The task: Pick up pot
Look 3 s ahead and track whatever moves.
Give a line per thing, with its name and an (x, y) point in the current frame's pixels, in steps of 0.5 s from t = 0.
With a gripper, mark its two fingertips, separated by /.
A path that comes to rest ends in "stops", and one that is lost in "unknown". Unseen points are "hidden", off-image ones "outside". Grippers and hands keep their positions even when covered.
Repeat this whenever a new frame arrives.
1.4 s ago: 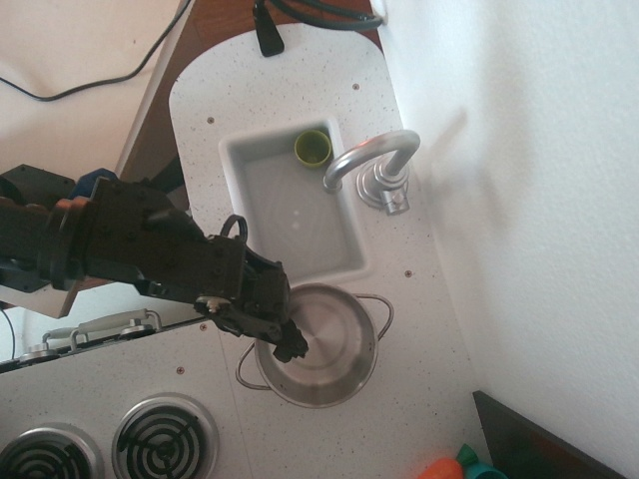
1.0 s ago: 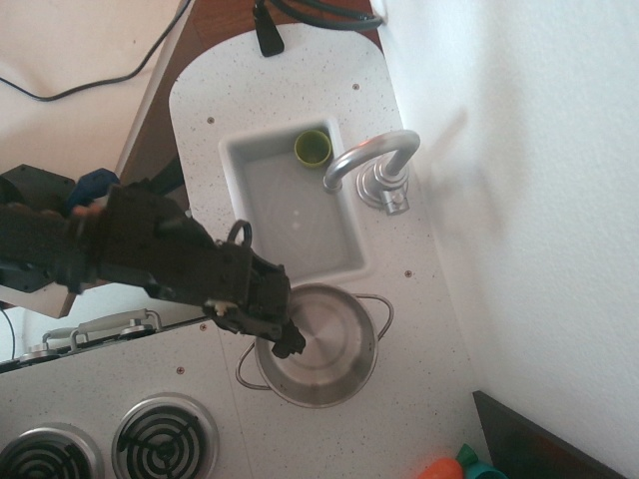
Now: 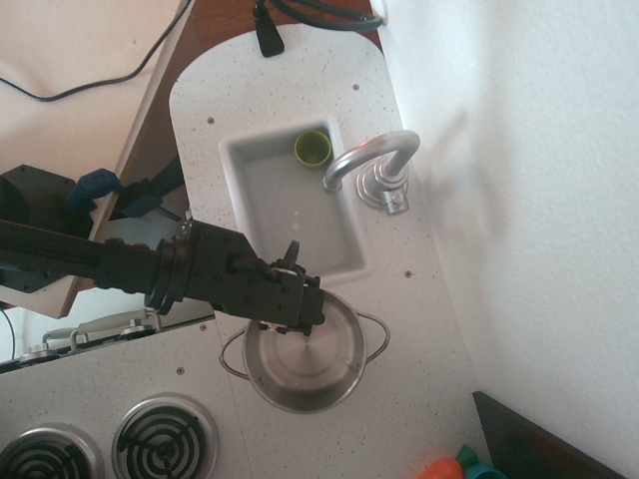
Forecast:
steel pot: (305, 350) (324, 342) (318, 356) (310, 396) (305, 398) (300, 402) (298, 398)
black robot gripper: (308, 333)/(297, 319) (318, 335)/(306, 330) (308, 351)/(297, 346) (295, 388)/(285, 382) (288, 390)/(279, 386) (282, 394)/(273, 390) (281, 390)/(272, 387)

